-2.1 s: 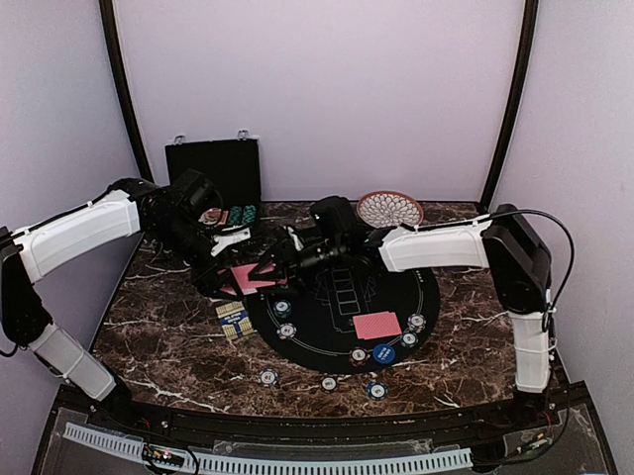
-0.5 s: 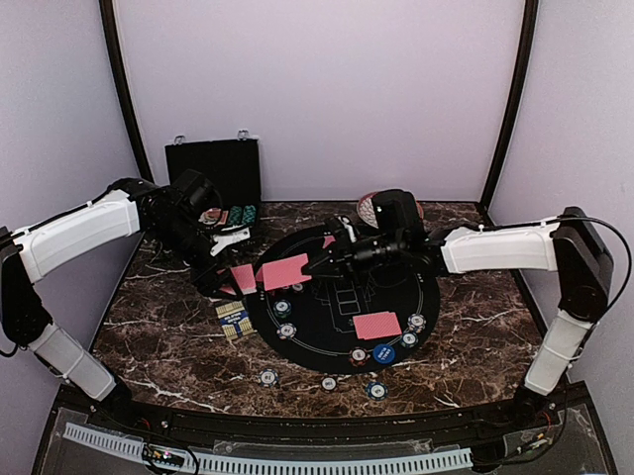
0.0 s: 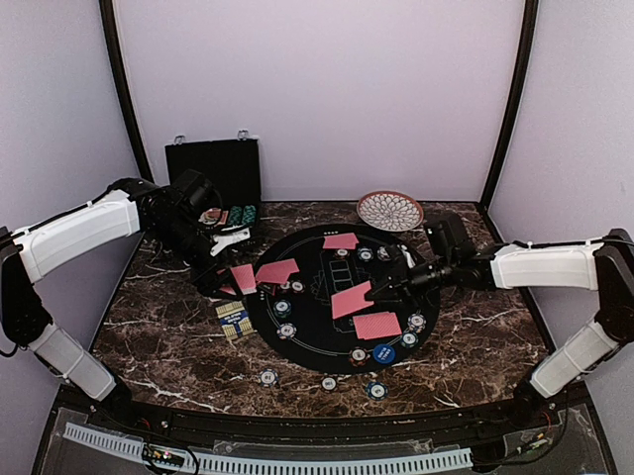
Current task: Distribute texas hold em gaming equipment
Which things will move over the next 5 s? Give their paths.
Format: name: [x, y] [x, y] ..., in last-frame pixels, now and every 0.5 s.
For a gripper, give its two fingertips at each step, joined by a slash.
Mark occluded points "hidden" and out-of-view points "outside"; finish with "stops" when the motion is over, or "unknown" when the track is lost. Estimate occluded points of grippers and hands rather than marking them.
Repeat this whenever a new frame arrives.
red-backed playing card: [353, 300] [377, 322] stops
red ace playing card: [237, 279] [238, 281] [238, 279] [239, 276] [239, 276] [240, 276] [241, 275] [241, 275] [241, 275] [243, 275] [250, 274]
right gripper: [365, 296]/[366, 299] [388, 317]/[389, 319] [388, 315]/[394, 322] [387, 314]/[398, 325] [339, 287]/[356, 301] [290, 266]/[310, 283] [258, 258]/[275, 278] [252, 261]/[269, 283] [242, 266]/[259, 289] [237, 264]/[251, 286] [245, 270]/[250, 277]

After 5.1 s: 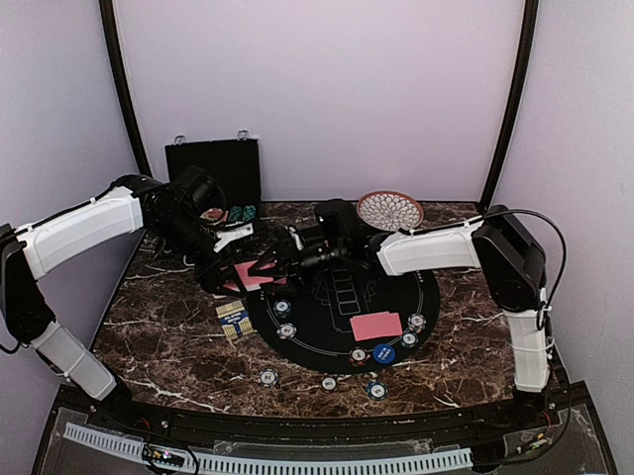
red ace playing card: [252, 274] [254, 273] [260, 270] [288, 256] [331, 256] [367, 258] [382, 259] hidden [357, 278] stops
right gripper: [248, 271]/[250, 275] [256, 269]/[257, 273] [265, 266]/[266, 270] [295, 252]/[296, 255] [336, 253]/[337, 256] [366, 252]/[369, 255] [365, 261]/[368, 262] [350, 273]/[353, 274] [356, 272]/[363, 273] [375, 258]/[389, 258] [371, 261]/[387, 264]

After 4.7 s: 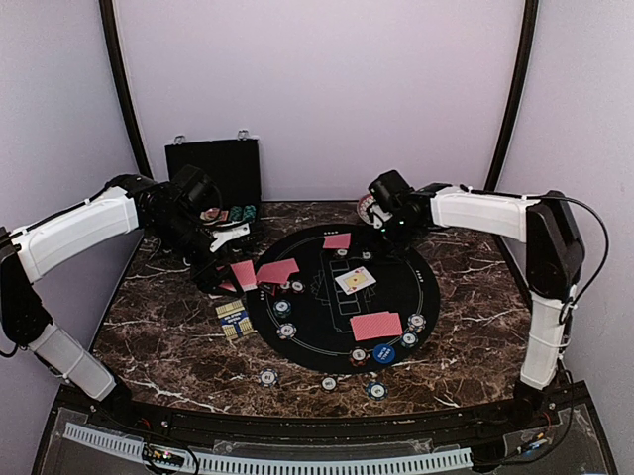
red-backed playing card: [377, 326] [377, 326] [377, 326] [377, 326] [377, 326] [377, 326] [377, 326] [377, 326] [377, 326] [380, 330] [385, 338]
red-backed playing card: [376, 326] [376, 326] [376, 326] [376, 326] [376, 326] [376, 326] [376, 326] [376, 326] [376, 326] [379, 330] [384, 339]
red ace playing card: [355, 280] [355, 280] [350, 280] [343, 280] [341, 280] [341, 280] [336, 278] [330, 275] stops
right gripper: [381, 253]/[398, 253] [366, 264]/[381, 270] [354, 271]/[369, 278] [343, 275]/[360, 282] [350, 283]/[368, 291] [352, 288]/[369, 296] [344, 283]/[360, 290] [337, 278]/[353, 286] [349, 291]/[367, 298] [364, 299]/[383, 304] [375, 297]/[394, 302]

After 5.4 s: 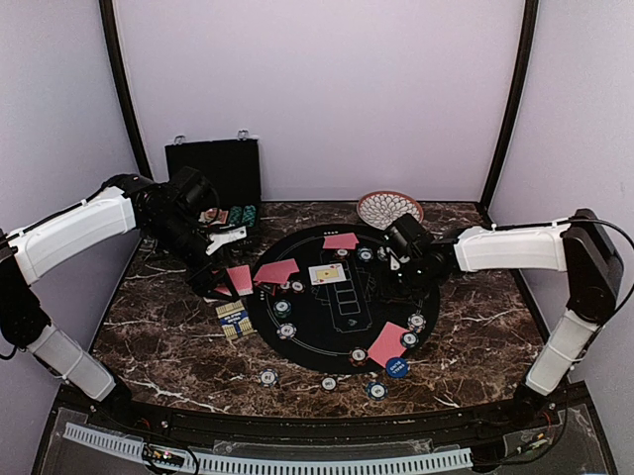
red two playing card: [234, 280] [234, 280] [234, 280] [234, 280] [234, 280] [235, 280] [240, 279] [244, 279] [247, 278] stops
white poker chip: [417, 321] [456, 355] [470, 365] stops
white poker chip: [417, 323] [442, 346] [447, 350] stops
white poker chip: [416, 324] [427, 334] [431, 338] stops
white poker chip: [416, 325] [417, 325] [423, 330] [427, 333] stops
right gripper: [384, 295]/[403, 300] [403, 310]/[425, 319] [409, 316]/[433, 325] [382, 296]/[405, 308] [306, 259]/[326, 277] [257, 260]/[274, 279] [252, 266]/[264, 280] [248, 272]/[253, 281] [249, 274]/[251, 279] [257, 272]/[258, 276] [256, 273]/[258, 277]

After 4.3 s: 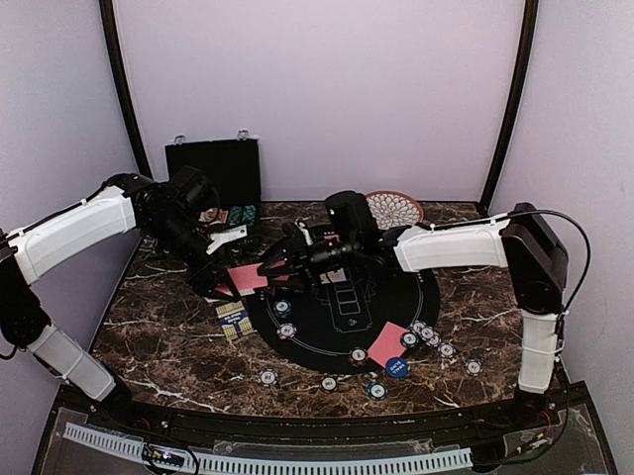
red two playing card: [248, 277] [248, 277] [257, 272] [339, 248] hidden [355, 282] [337, 290] [332, 291] stops
right gripper: [258, 271]/[259, 275] [256, 272]/[258, 276] [267, 269]/[268, 272] [345, 243]/[347, 246] [351, 260]/[354, 262] [345, 280]/[348, 282] [325, 292]/[331, 293] [321, 283]/[333, 284] [324, 254]/[345, 264] [302, 259]/[319, 279] [251, 273]/[270, 296]

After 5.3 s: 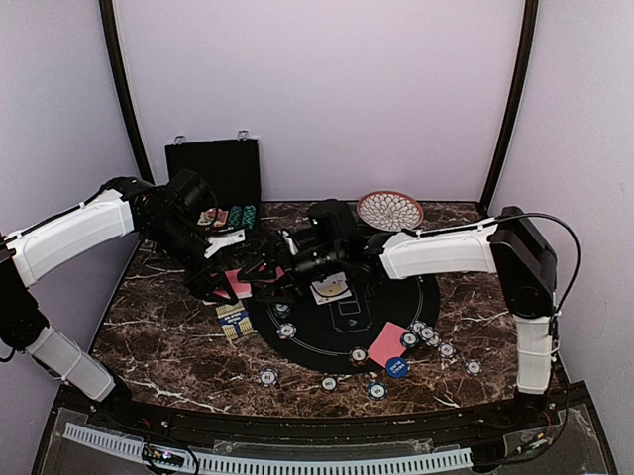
red-pipped playing card: [233, 283] [234, 279] [240, 278] [246, 277] [272, 268] [300, 258] [352, 266] [379, 288] [358, 302] [348, 309] [347, 309]
right gripper: [238, 277]/[257, 300] [228, 274]/[244, 299] [238, 274]/[247, 288] [249, 273]/[251, 278] [277, 264]/[279, 267] [307, 254]/[309, 257] [355, 259]/[357, 261] [374, 281]/[377, 283] [348, 301]/[352, 302] [327, 309]/[348, 303] [347, 289]/[364, 294]

